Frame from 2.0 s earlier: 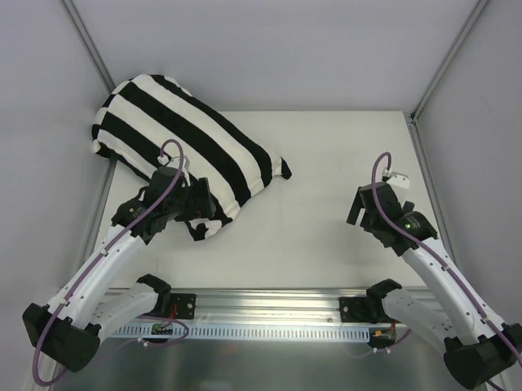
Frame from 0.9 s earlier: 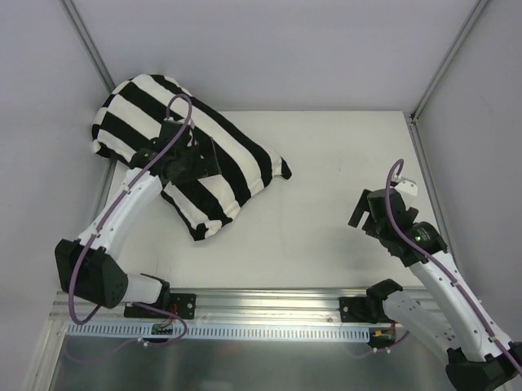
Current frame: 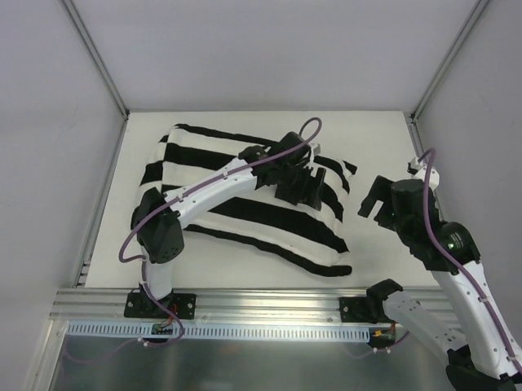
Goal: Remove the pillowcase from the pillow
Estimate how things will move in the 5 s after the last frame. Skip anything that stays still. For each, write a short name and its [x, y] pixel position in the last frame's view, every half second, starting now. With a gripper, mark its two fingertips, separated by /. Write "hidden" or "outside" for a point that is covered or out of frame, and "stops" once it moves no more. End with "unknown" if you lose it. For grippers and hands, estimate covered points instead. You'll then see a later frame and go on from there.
black and white striped pillowcase: [251, 194] [246, 197] [246, 197] [259, 203] [274, 210] [281, 212] [289, 213] [292, 213] [293, 213] [309, 209] [332, 209]
white pillow: hidden hidden hidden hidden hidden [281, 210] [289, 211] [292, 212] [292, 212] [304, 207] [325, 207]
robot's left gripper: [297, 202]/[318, 206] [195, 161]/[222, 152] [176, 178]/[203, 167] [176, 180]/[202, 169] [202, 199]/[218, 194] [236, 204]/[236, 203] [271, 195]/[294, 195] [218, 198]/[241, 190] [224, 212]/[225, 211] [227, 212]/[227, 212] [237, 212]/[238, 212]
robot's right gripper: [364, 202]/[396, 214] [345, 213]/[375, 220] [312, 225]/[314, 225] [356, 219]/[368, 225] [334, 205]/[364, 211] [327, 206]/[357, 211] [334, 208]/[364, 213] [280, 208]/[310, 204] [256, 210]/[272, 205] [327, 189]/[327, 189] [318, 190]/[347, 196]

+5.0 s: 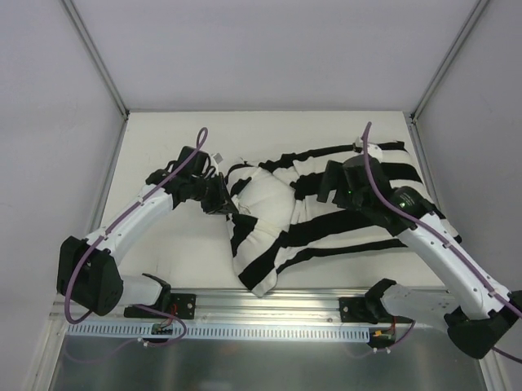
black and white striped pillowcase: [332, 209] [333, 209] [334, 209] [334, 208] [335, 208] [346, 215] [350, 217] [352, 217] [356, 217] [359, 216] [361, 213]
white pillow: [325, 207] [327, 207] [328, 207] [328, 207] [330, 206] [341, 213] [345, 215] [346, 215] [352, 213] [356, 211] [356, 207]
robot's left gripper: [237, 212]/[238, 212] [237, 220]/[238, 220] [235, 226]/[236, 226] [236, 228]/[237, 228] [244, 218]/[245, 218] [234, 216]/[249, 210] [240, 187]/[264, 188] [264, 201]/[265, 201] [247, 190]/[247, 190] [251, 197]/[252, 197] [236, 198]/[258, 192]
robot's right gripper: [318, 190]/[347, 196] [247, 202]/[270, 195] [244, 211]/[272, 203] [263, 204]/[263, 204] [285, 190]/[286, 190] [296, 206]/[296, 206] [297, 209]/[298, 209] [298, 211]/[299, 211] [321, 206]/[321, 206] [333, 214]/[334, 214] [329, 195]/[329, 195]

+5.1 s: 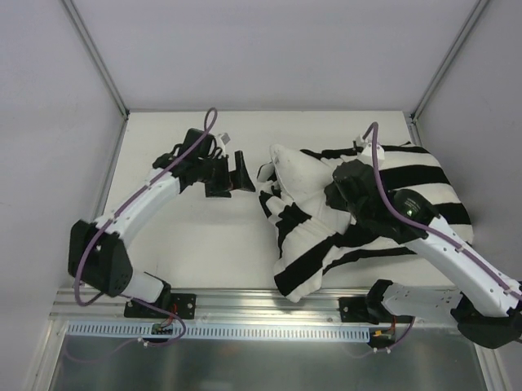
black and white striped pillowcase: [361, 213] [351, 198] [343, 186] [345, 185] [349, 188] [365, 187] [360, 192] [356, 197] [365, 193] [363, 195] [358, 201]
white pillow: [356, 206] [347, 190] [340, 176] [341, 173] [345, 177] [357, 178] [352, 184] [348, 189] [350, 182] [347, 185] [339, 195]
robot's left gripper: [232, 195]/[255, 190] [248, 218]/[269, 218] [267, 231]/[267, 231] [260, 241]/[260, 241] [258, 246]/[259, 246] [247, 205]/[267, 208] [254, 189]/[277, 182] [268, 205]/[273, 203] [265, 224]/[265, 223] [237, 226]/[260, 220] [241, 197]/[262, 193]
robot's right gripper: [328, 189]/[329, 189] [307, 166]/[308, 166] [303, 145]/[303, 146] [313, 131]/[313, 131] [307, 136]/[308, 136] [315, 146]/[315, 146] [300, 161]/[300, 161] [302, 160]/[303, 160] [320, 142]/[321, 142] [314, 148]/[315, 148] [289, 168]/[289, 168]

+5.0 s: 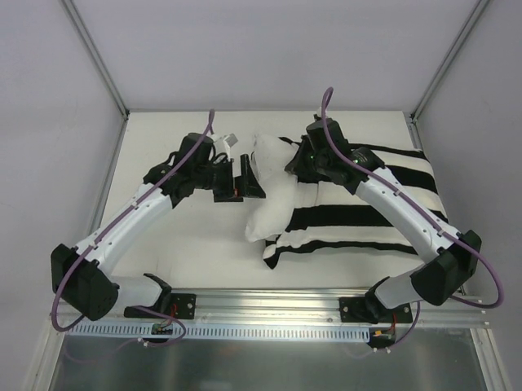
black and white striped pillowcase: [357, 201] [357, 201] [354, 201] [326, 199] [279, 194] [270, 189] [270, 183] [278, 182] [282, 195] [268, 212] [270, 215]
white pillow: [338, 195] [338, 196] [336, 196] [310, 194] [266, 191] [257, 186] [256, 180] [255, 179] [248, 191] [243, 208] [242, 210]
robot's left gripper: [244, 199]/[265, 194] [256, 207]/[278, 208] [271, 215]/[276, 215] [241, 195]/[243, 195] [183, 190]/[184, 189] [179, 180]/[181, 179] [181, 174]/[182, 172] [165, 170]/[166, 168] [153, 172]/[153, 171] [153, 193]/[155, 188] [140, 192]/[157, 168]
robot's right gripper: [288, 169]/[288, 169] [286, 169]/[287, 169] [278, 171]/[285, 173] [321, 162]/[350, 171] [361, 230]/[390, 242] [338, 237]/[365, 244] [347, 237]/[347, 237] [389, 211]/[389, 211] [404, 219]/[404, 219] [392, 219]/[407, 238] [353, 181]/[376, 198]

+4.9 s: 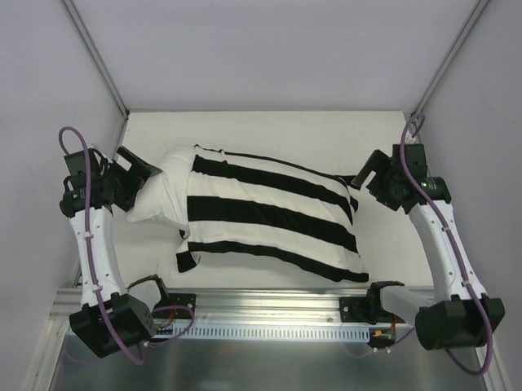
black and white striped pillowcase: [270, 213] [268, 222] [267, 221] [266, 223] [267, 222] [269, 212] [263, 230] [259, 228] stops
white pillow: [243, 209] [237, 216] [236, 215] [235, 217] [236, 218] [237, 208] [225, 223] [220, 221] [219, 219] [219, 219] [221, 215]
robot's left gripper: [143, 193]/[159, 170] [129, 188]/[152, 166] [150, 184]/[174, 166] [154, 175]/[176, 154] [175, 181]/[175, 180] [158, 174]/[158, 173] [141, 182]/[141, 181] [137, 176]/[137, 175] [139, 173]/[140, 172] stops
robot's right gripper: [354, 182]/[377, 198] [342, 186]/[361, 203] [341, 190]/[341, 190] [344, 181]/[344, 181] [348, 177]/[348, 177] [403, 159]/[403, 159] [426, 206]/[426, 206] [398, 165]/[407, 178] [342, 178]/[356, 201] [315, 179]/[324, 201] [343, 171]/[343, 171]

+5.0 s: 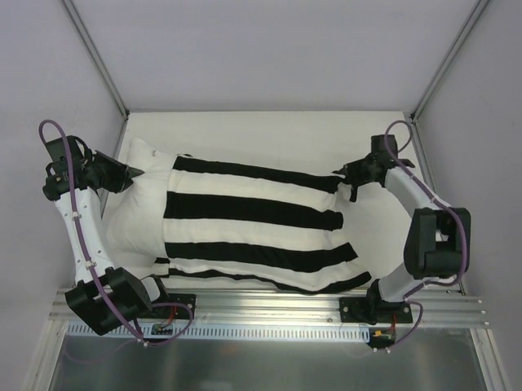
black and white striped pillowcase: [258, 226] [272, 211] [270, 226] [277, 225] [270, 230] [272, 222] [272, 222] [272, 224] [265, 231] [273, 228] [281, 222]
white pillow: [219, 218] [234, 199] [226, 211] [227, 211] [222, 216] [235, 210] [235, 210] [236, 213] [225, 223] [225, 222] [227, 218]
robot's left gripper: [141, 172]/[141, 171] [140, 165]/[141, 164] [142, 168]/[143, 167] [135, 171]/[135, 170] [132, 174]/[132, 171] [124, 161]/[146, 137] [152, 144]/[177, 129] [193, 165]/[198, 163] [160, 165]/[161, 164] [140, 167]/[141, 166] [139, 164]/[140, 162]
robot's right gripper: [335, 175]/[335, 175] [391, 166]/[391, 166] [388, 205]/[388, 205] [416, 201]/[416, 201] [387, 193]/[387, 193] [379, 189]/[379, 189] [376, 188]/[376, 188] [367, 189]/[367, 189] [384, 192]/[384, 192] [395, 194]/[395, 194] [413, 181]/[413, 181]

